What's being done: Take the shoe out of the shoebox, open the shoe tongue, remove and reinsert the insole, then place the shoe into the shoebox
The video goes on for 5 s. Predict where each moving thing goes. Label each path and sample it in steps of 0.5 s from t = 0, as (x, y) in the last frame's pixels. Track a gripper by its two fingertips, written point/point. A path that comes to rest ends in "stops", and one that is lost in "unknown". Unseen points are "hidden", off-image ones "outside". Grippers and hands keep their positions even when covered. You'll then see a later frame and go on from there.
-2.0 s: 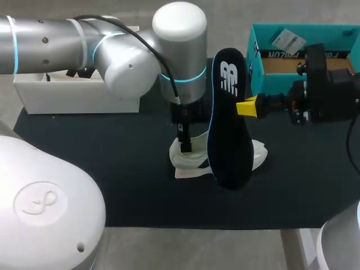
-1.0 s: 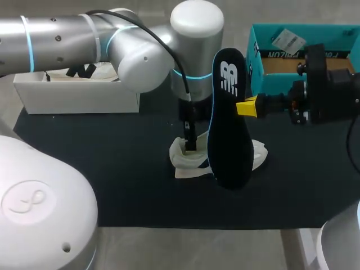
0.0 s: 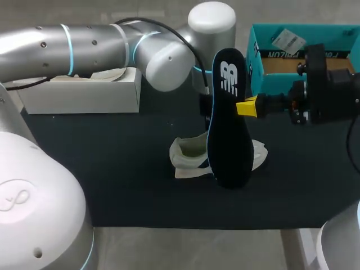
white sneaker: (217, 155) (217, 155) (214, 146) (206, 129) (199, 124) (198, 122) (197, 121) (199, 122) (201, 123) (203, 125) (204, 128)
robot's left gripper: (211, 125)/(213, 143) (211, 136)/(211, 138) (211, 136)/(211, 137) (205, 115)/(204, 116) (199, 105)/(198, 105) (201, 102)/(200, 102) (202, 105)/(201, 105) (204, 109)/(204, 109) (207, 110)/(206, 110) (207, 112)/(207, 112) (206, 113)/(205, 113)

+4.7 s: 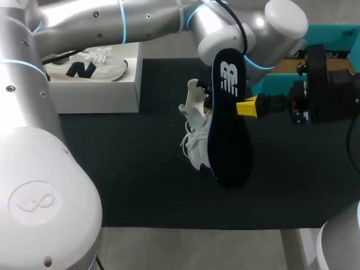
white sneaker: (204, 127) (205, 129) (206, 130) (207, 132) stops
black and blue insole: (230, 120) (230, 120) (230, 120) (230, 120) (230, 120) (230, 120) (230, 120) (230, 120) (246, 108) (259, 98) (258, 78)
robot's left gripper: (207, 112)/(206, 112) (207, 115)/(206, 114) (211, 120)/(210, 119) (220, 123)/(211, 119) (238, 97)/(211, 98) (239, 78)/(211, 86) (231, 66)/(204, 80) (229, 65)/(205, 82) (230, 36)/(209, 60) (218, 19)/(202, 47) (215, 29)/(203, 56)
robot's right gripper: (238, 110)/(238, 110) (238, 110)/(238, 110) (238, 110)/(238, 110) (238, 110)/(238, 110) (238, 110)/(238, 110) (238, 110)/(238, 110) (238, 110)/(238, 110) (238, 110)/(238, 110) (254, 95)/(254, 95) (268, 84)/(268, 84) (267, 62)/(267, 63)

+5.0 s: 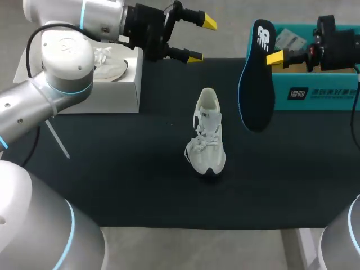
black and blue insole: (258, 78) (257, 67) (256, 58) (249, 52) (243, 51) (241, 55) (240, 56) (233, 49) (224, 42) (220, 39) (217, 35)
robot's left gripper: (215, 29)/(203, 56) (216, 32)/(207, 57) (232, 45)/(224, 68) (242, 47)/(235, 70) (245, 49)/(240, 70) (243, 58)/(241, 65) (242, 62)/(242, 63) (235, 56)/(235, 57) (225, 45)/(224, 46) (221, 43)/(221, 44) (218, 43)/(218, 44)
robot's right gripper: (267, 62)/(267, 63) (262, 44)/(262, 44) (257, 40)/(257, 40) (250, 33)/(250, 33) (242, 32)/(243, 33) (241, 38)/(241, 38) (243, 29)/(245, 38) (256, 24)/(257, 42) (255, 19)/(256, 27) (259, 28)/(260, 32) (263, 34)/(264, 38)

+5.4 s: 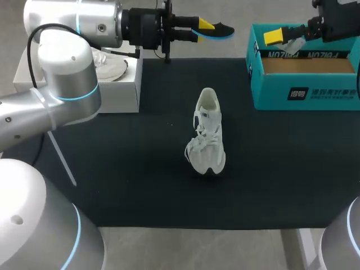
black and blue insole: (214, 31) (212, 29) (212, 29) (212, 25) (211, 22) (206, 30) (205, 43) (204, 60) (205, 65) (208, 69) (211, 68)
robot's left gripper: (214, 31)/(214, 33) (212, 26)/(212, 28) (212, 23)/(212, 24) (212, 22)/(212, 23) (214, 8)/(214, 9) (208, 17)/(208, 18) (207, 25)/(207, 25) (205, 40)/(205, 39) (205, 41)/(205, 40) (207, 51)/(207, 50) (210, 49)/(210, 48)
robot's right gripper: (264, 40)/(265, 42) (262, 43)/(263, 44) (262, 42)/(262, 44) (262, 42)/(263, 44) (262, 42)/(263, 44) (262, 42)/(263, 44) (262, 42)/(263, 44) (262, 42)/(263, 44) (262, 42)/(263, 44) (262, 41)/(263, 43) (252, 23)/(265, 33)

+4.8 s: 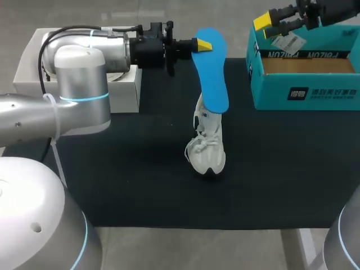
black and blue insole: (211, 70) (211, 66) (214, 68) (216, 69) (218, 70) (218, 71) (215, 65) (214, 66) (209, 65) (207, 64) (206, 62)
robot's left gripper: (211, 50)/(211, 49) (210, 47)/(210, 46) (213, 47)/(213, 46) (214, 49)/(214, 48) (215, 50)/(215, 49) (216, 51)/(216, 50) (212, 44)/(212, 43) (213, 46)/(213, 45) (205, 45)/(205, 44) (204, 40)/(204, 39) (202, 41)/(202, 39)
robot's right gripper: (255, 29)/(263, 36) (244, 16)/(265, 26) (223, 19)/(256, 22) (213, 20)/(250, 20) (205, 27)/(243, 27) (201, 32)/(237, 31) (199, 45)/(236, 43) (193, 41)/(229, 41) (221, 35)/(252, 39) (237, 34)/(258, 42) (260, 33)/(270, 55)

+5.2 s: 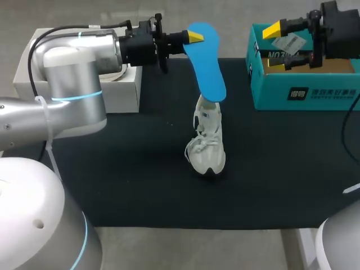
black and blue insole: (206, 61) (208, 61) (209, 62) (209, 60) (210, 52) (210, 51) (209, 49) (211, 44) (213, 39) (215, 35) (217, 33)
robot's left gripper: (203, 41)/(203, 40) (208, 38)/(208, 37) (209, 40)/(209, 39) (209, 40)/(209, 38) (209, 30)/(209, 29) (210, 31)/(210, 31) (210, 34)/(210, 33) (214, 32)/(214, 32) (214, 30)/(214, 31) (215, 36)/(215, 37) (217, 36)/(217, 37)
robot's right gripper: (263, 37)/(268, 62) (263, 40)/(262, 66) stops

